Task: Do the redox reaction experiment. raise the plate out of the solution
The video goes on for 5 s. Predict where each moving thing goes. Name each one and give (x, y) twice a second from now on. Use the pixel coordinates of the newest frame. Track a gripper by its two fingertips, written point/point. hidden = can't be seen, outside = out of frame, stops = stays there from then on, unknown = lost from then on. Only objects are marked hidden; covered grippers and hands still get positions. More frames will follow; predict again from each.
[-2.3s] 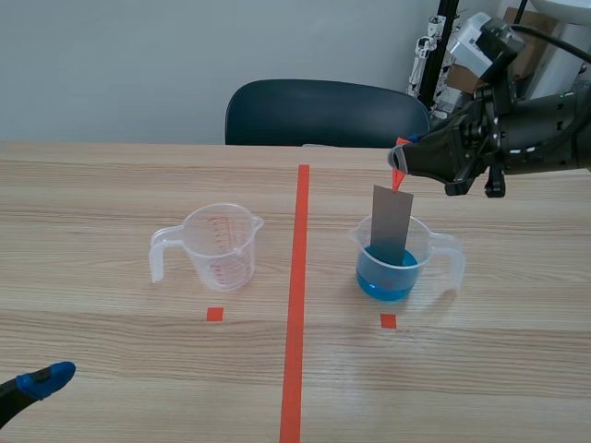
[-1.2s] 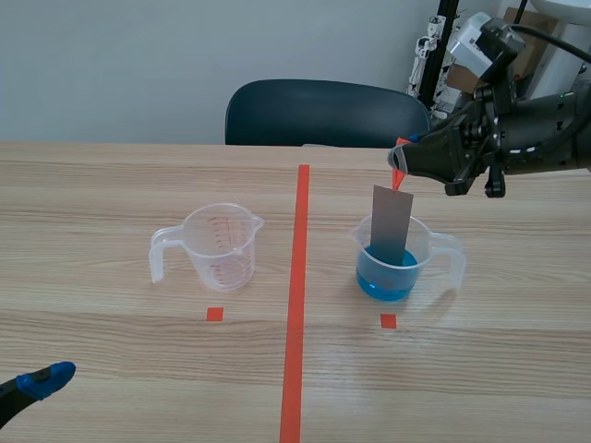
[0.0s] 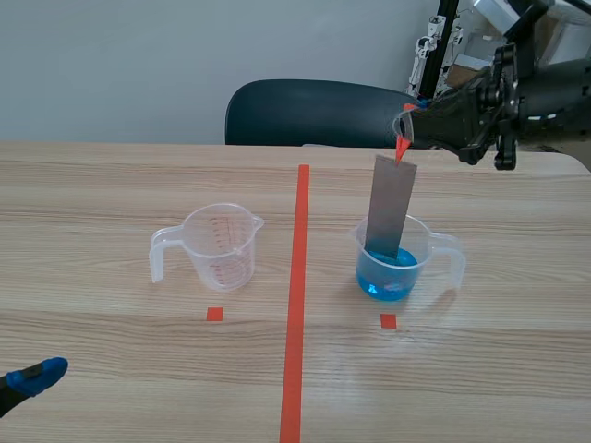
metal plate with orange tab: (390, 205) (406, 180) (420, 159) (425, 145) (444, 121) (453, 110) (462, 104) (464, 114) (464, 120) (464, 126) (464, 130)
robot's left gripper: (55, 375)/outside (57, 373)/outside (50, 310)/(132, 395) (52, 243)/(124, 331) (103, 254)/(120, 284) (149, 233)/(149, 233) (183, 232)/(183, 232) (281, 192)/(281, 192) (351, 219)/(351, 219) (402, 199)/(402, 199) (437, 175)/(437, 175)
robot's right gripper: (405, 118)/(406, 117) (413, 90)/(414, 89) (449, 47)/(449, 46) (465, 21)/(466, 21) outside outside outside outside outside outside (506, 3)/(507, 3)

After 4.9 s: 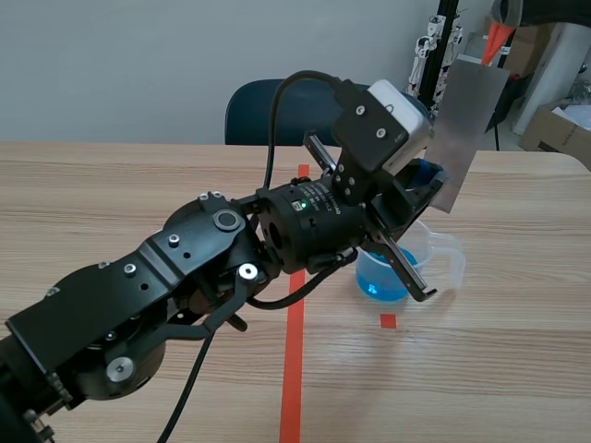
robot's left gripper: (436, 172)/(436, 172) (443, 171)/(443, 171) (431, 176)/(431, 176) (424, 187)/(424, 187) (419, 201)/(419, 201) (407, 211)/(407, 211) (401, 215)/(401, 215) stops
robot's right gripper: (507, 4)/(507, 4) (507, 2)/(508, 2) outside outside outside outside outside outside stops

